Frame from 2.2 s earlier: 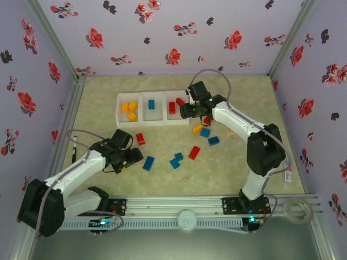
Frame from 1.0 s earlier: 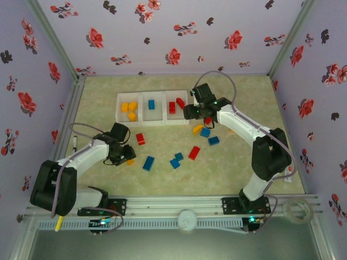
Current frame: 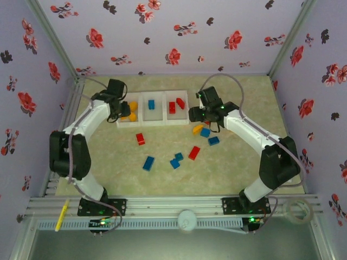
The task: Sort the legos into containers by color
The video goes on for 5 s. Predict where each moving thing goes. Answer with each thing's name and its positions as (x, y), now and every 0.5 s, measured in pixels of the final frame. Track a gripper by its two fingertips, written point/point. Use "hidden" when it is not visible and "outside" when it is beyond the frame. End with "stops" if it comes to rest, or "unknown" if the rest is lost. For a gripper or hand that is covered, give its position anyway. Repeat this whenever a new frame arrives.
long red lego brick: (208, 120) hidden hidden (208, 120) (208, 120) (208, 120) (208, 120) (205, 113) (198, 110) (190, 111) (182, 112)
robot's left gripper: (120, 114)/(125, 112) (116, 106)/(128, 106) (122, 103)/(134, 103) (129, 112)/(144, 114) (135, 119)/(149, 123) (141, 120)/(153, 126) (141, 121)/(153, 127) (141, 122)/(153, 128) (141, 122)/(153, 128) (140, 123)/(152, 129) (140, 125)/(153, 131)
robot's right gripper: (193, 115)/(204, 113) (198, 116)/(209, 116) (200, 116)/(211, 115) (205, 116)/(217, 116) (210, 116)/(223, 119) (206, 116)/(217, 120) (206, 116)/(212, 118) (206, 113)/(211, 114) (190, 99)/(194, 100) (177, 101)/(186, 102) (178, 100)/(187, 101)

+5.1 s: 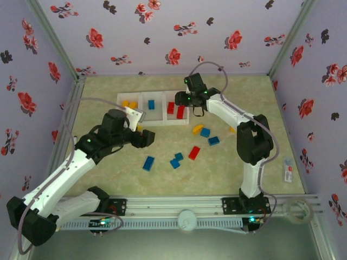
long blue lego brick: (149, 163) (149, 163) (149, 163) (149, 163) (150, 159) hidden hidden (157, 109) stops
robot's left gripper: (142, 128)/(154, 134) (144, 147)/(156, 149) (143, 162)/(155, 165) (143, 164)/(153, 166) (146, 160)/(152, 162) (145, 134)/(152, 135) (145, 112)/(152, 112) (149, 104)/(156, 104) (149, 104)/(161, 105) (142, 109)/(155, 111) (142, 121)/(155, 125)
robot's right gripper: (178, 100)/(188, 101) (183, 102)/(192, 103) (187, 104)/(197, 104) (189, 103)/(198, 104) (190, 103)/(199, 104) (193, 104)/(204, 105) (198, 106)/(208, 107) (199, 109)/(210, 110) (199, 110)/(210, 111) (202, 118)/(213, 119) (205, 129)/(216, 130)

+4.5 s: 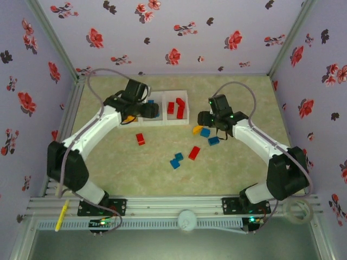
rectangular blue lego brick: (214, 141) (214, 141) (214, 141) hidden hidden (214, 141) (214, 140) hidden hidden (152, 113) (150, 115)
robot's left gripper: (142, 108)/(155, 110) (142, 120)/(155, 125) (147, 121)/(159, 127) (149, 123)/(160, 130) (148, 124)/(159, 131) (148, 125)/(159, 132) (148, 125)/(158, 132) (147, 126)/(157, 132) (144, 126)/(155, 132) (142, 125)/(153, 131) (137, 124)/(149, 128)
robot's right gripper: (202, 118)/(213, 119) (205, 129)/(216, 130) (208, 138)/(221, 138) (208, 141)/(221, 141) (207, 141)/(219, 140) (208, 140)/(219, 139) (209, 137)/(217, 136) (186, 109)/(194, 108) (158, 98)/(165, 97) (146, 97)/(156, 96) (151, 100)/(161, 99)

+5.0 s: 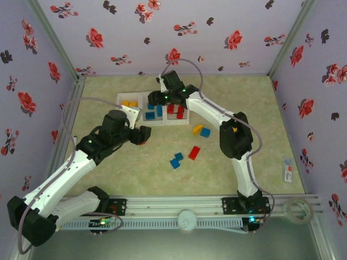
stepped red lego brick: (140, 139) hidden hidden (140, 139) (140, 139) (141, 139) (142, 137) hidden hidden hidden (175, 106)
robot's left gripper: (136, 124)/(149, 128) (132, 134)/(145, 134) (131, 142)/(144, 139) (132, 141)/(144, 138) (134, 140)/(144, 137) (136, 139)/(143, 138) (140, 135)/(146, 135) (148, 119)/(153, 119) (163, 101)/(168, 101) (168, 97)/(179, 98) (165, 95)/(176, 97)
robot's right gripper: (151, 100)/(161, 99) (166, 101)/(177, 101) (174, 107)/(185, 107) (177, 111)/(188, 111) (177, 112)/(188, 111) (177, 112)/(188, 111) (178, 112)/(189, 111) (184, 112)/(194, 111) (189, 114)/(200, 114) (194, 119)/(205, 119) (196, 118)/(207, 118)

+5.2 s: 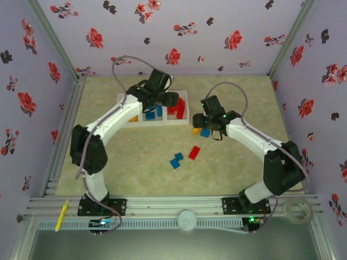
square blue lego brick: (205, 132) hidden hidden hidden (205, 133) (207, 133) (206, 121) hidden hidden (150, 109) (149, 109)
robot's left gripper: (163, 96)/(174, 99) (156, 114)/(167, 120) (156, 123)/(166, 131) (156, 125)/(166, 133) (156, 126)/(166, 133) (156, 126)/(166, 133) (156, 126)/(166, 134) (156, 126)/(165, 134) (148, 124)/(158, 130) (146, 123)/(156, 129) (143, 126)/(154, 130)
robot's right gripper: (197, 121)/(209, 121) (202, 133)/(213, 133) (202, 135)/(213, 136) (201, 130)/(212, 132) (203, 130)/(212, 131) (204, 129)/(211, 130) (203, 118)/(210, 119) (170, 100)/(178, 100) (151, 97)/(160, 97) (153, 101)/(162, 100) (164, 103)/(174, 103)

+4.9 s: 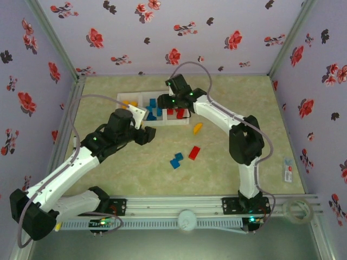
curved yellow lego brick: (197, 128) (197, 128) (197, 128) (197, 128) hidden (197, 128) (197, 129) hidden hidden hidden (133, 106)
robot's left gripper: (143, 124)/(154, 129) (148, 139)/(159, 143) (155, 142)/(165, 146) (176, 129)/(185, 132) (188, 125)/(198, 129) (191, 125)/(201, 129) (194, 126)/(200, 130) (195, 128)/(198, 129) (188, 114)/(193, 116) (135, 106)/(140, 107) (122, 105)/(134, 105)
robot's right gripper: (161, 103)/(171, 103) (179, 107)/(189, 107) (195, 117)/(205, 117) (212, 120)/(222, 122) (224, 123)/(234, 127) (227, 123)/(237, 126) stops

